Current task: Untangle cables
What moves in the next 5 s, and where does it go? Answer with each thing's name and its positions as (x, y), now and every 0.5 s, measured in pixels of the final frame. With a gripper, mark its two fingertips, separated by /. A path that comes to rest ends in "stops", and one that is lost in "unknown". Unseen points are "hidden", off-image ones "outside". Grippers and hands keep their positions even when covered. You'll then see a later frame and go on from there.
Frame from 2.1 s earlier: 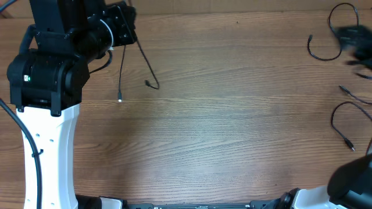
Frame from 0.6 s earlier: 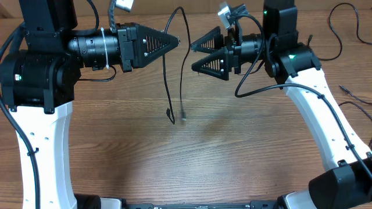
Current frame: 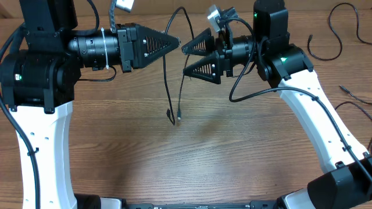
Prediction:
black USB cable: (177, 63) (181, 61) (185, 62) (187, 62) (191, 65) (226, 61) (272, 54) (317, 59) (334, 77) (308, 64) (273, 62)
robot's left gripper: (177, 42)/(177, 42) (176, 41)/(176, 41) (184, 44)/(184, 44) (183, 43)/(183, 43) (168, 37)/(188, 42) (145, 46)/(174, 43) (139, 45)/(170, 41) (143, 45)/(172, 39) (145, 43)/(174, 37) (146, 39)/(175, 34) (146, 39)/(175, 34)
robot's right gripper: (185, 69)/(184, 48) (209, 41)/(216, 25) (185, 48)/(189, 35) (188, 41)/(188, 41) (190, 41)/(190, 41) (243, 16)/(243, 16) (333, 11)/(333, 11) outside outside (322, 21)/(322, 21) (301, 34)/(301, 34)

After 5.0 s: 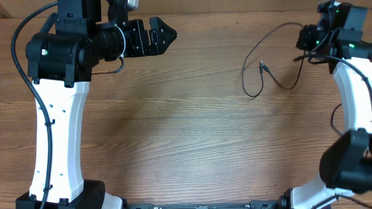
black USB cable: (273, 62) (266, 75) (276, 76) stops
robot's left gripper: (146, 39)/(175, 34) (146, 39)/(175, 34) (148, 39)/(177, 35) (149, 38)/(180, 35) (149, 38)/(180, 35) (147, 33)/(179, 30) (111, 27)/(152, 31) outside/(76, 58) (7, 27)/(90, 50) (74, 43)/(129, 59) (114, 58)/(155, 71)
robot's right gripper: (301, 34)/(301, 34) (294, 61)/(294, 62) (312, 68)/(312, 68) (308, 71)/(308, 71) (294, 69)/(317, 78) (320, 31)/(350, 41) (320, 35)/(357, 42) (305, 60)/(347, 59) (291, 85)/(329, 85) (272, 96)/(306, 93) (251, 83)/(280, 78)

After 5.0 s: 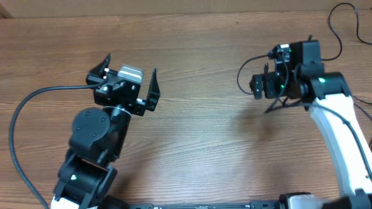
robot's left gripper: (114, 58)/(155, 71) (118, 63)/(157, 75) (129, 78)/(162, 92) (127, 100)/(157, 115) (127, 100)/(157, 115) (129, 102)/(158, 116) (133, 104)/(159, 119) (134, 107)/(160, 122) (96, 101)/(130, 108) (76, 104)/(113, 107) (76, 104)/(113, 107)

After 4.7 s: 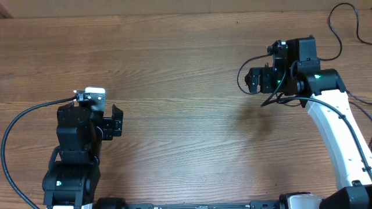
robot's left gripper: (76, 104)/(113, 107) (76, 104)/(113, 107) (76, 104)/(113, 107) (76, 105)/(113, 107) (76, 105)/(113, 107) (76, 105)/(113, 107) (76, 105)/(113, 107) (76, 105)/(113, 107) (78, 106)/(114, 108) (93, 91)/(132, 100) (104, 110)/(138, 117)
robot's right gripper: (247, 79)/(275, 77) (247, 86)/(275, 84) (248, 76)/(276, 74) (275, 44)/(313, 39) (278, 98)/(312, 95) (276, 112)/(308, 110) (272, 116)/(302, 116) stops

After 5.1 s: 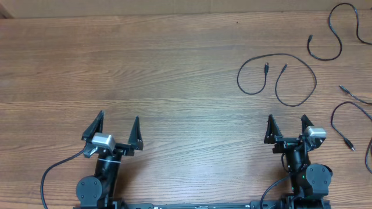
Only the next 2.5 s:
robot's left gripper: (104, 112)/(136, 118) (98, 121)/(129, 120) stops

